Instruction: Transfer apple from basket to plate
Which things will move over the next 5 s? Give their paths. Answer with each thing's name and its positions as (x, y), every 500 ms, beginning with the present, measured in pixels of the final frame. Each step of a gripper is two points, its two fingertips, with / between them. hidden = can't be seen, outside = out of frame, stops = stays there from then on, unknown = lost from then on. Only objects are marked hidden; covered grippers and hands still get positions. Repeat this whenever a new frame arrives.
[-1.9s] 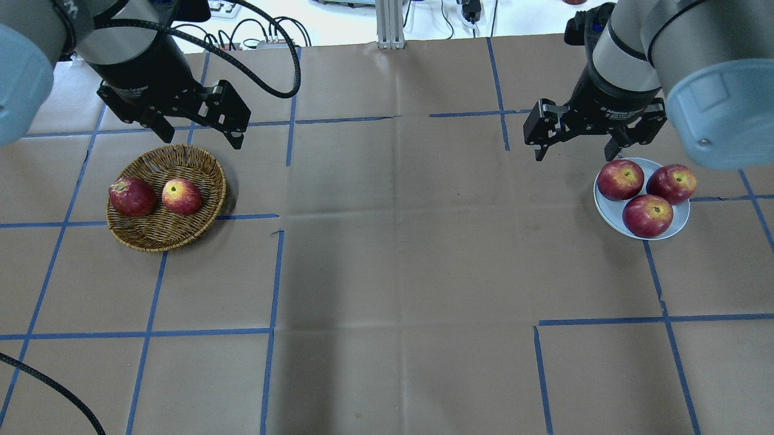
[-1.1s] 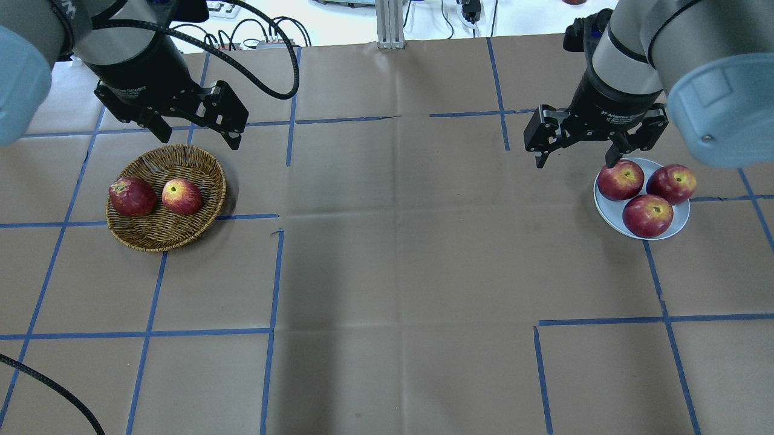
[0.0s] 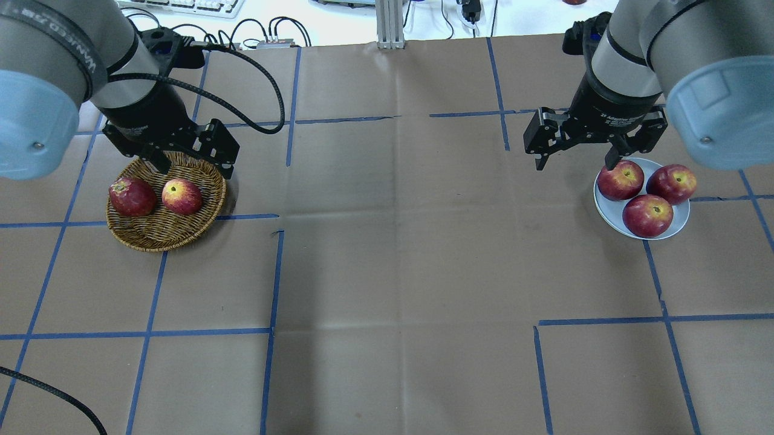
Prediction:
red-yellow apple: (181, 196) (181, 196) (181, 196) (181, 196) (181, 196) (181, 196) (181, 196) (201, 187) (282, 184) (368, 191) (405, 197)
robot's left gripper: (168, 172)/(223, 175) (158, 189)/(204, 193) (155, 186)/(196, 192) (158, 183)/(198, 189) (163, 188)/(201, 193) (168, 194)/(201, 197) (174, 195)/(200, 198) (188, 185)/(215, 186) (280, 182)/(310, 180) (377, 188)/(405, 186) (390, 198)/(417, 197)

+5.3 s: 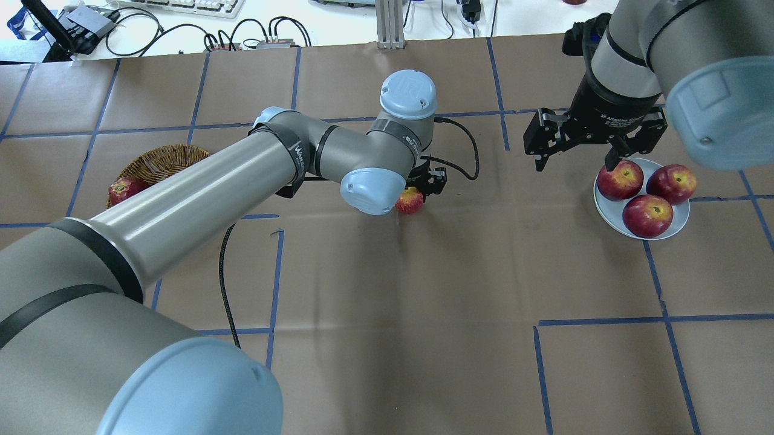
robot's left gripper: (392, 194)/(419, 193) (391, 195)/(417, 194) (388, 199)/(415, 199) (368, 176)/(413, 174) (268, 151)/(326, 149) (182, 185)/(250, 185) (164, 200)/(232, 199) stops
robot's right gripper: (541, 165)/(605, 165) (541, 164)/(605, 165) (541, 164)/(605, 165) (541, 164)/(605, 165) (539, 160)/(603, 161) (500, 154)/(559, 156) (422, 165)/(474, 168) (388, 184)/(433, 186) (391, 197)/(433, 198) (391, 202)/(432, 203) (392, 201)/(429, 202)

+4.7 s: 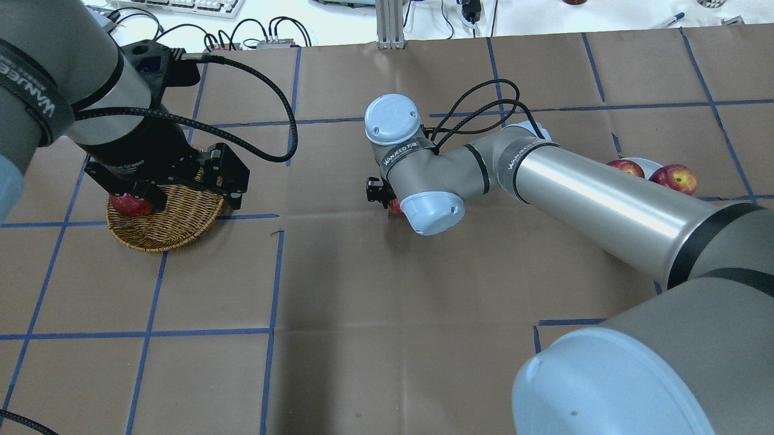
red-yellow apple: (405, 199) (419, 181) (432, 163) (502, 135) (603, 128) (636, 144) (658, 164) (670, 177) (664, 177) stops
robot's right gripper: (391, 202)/(431, 203) (396, 200)/(425, 201) (411, 168)/(438, 170) (498, 135)/(529, 133) (604, 134)/(636, 128) (656, 167)/(686, 161) (654, 179)/(683, 173) (652, 183)/(680, 177) (649, 182)/(687, 175) (657, 171)/(704, 161) (653, 134)/(705, 124)

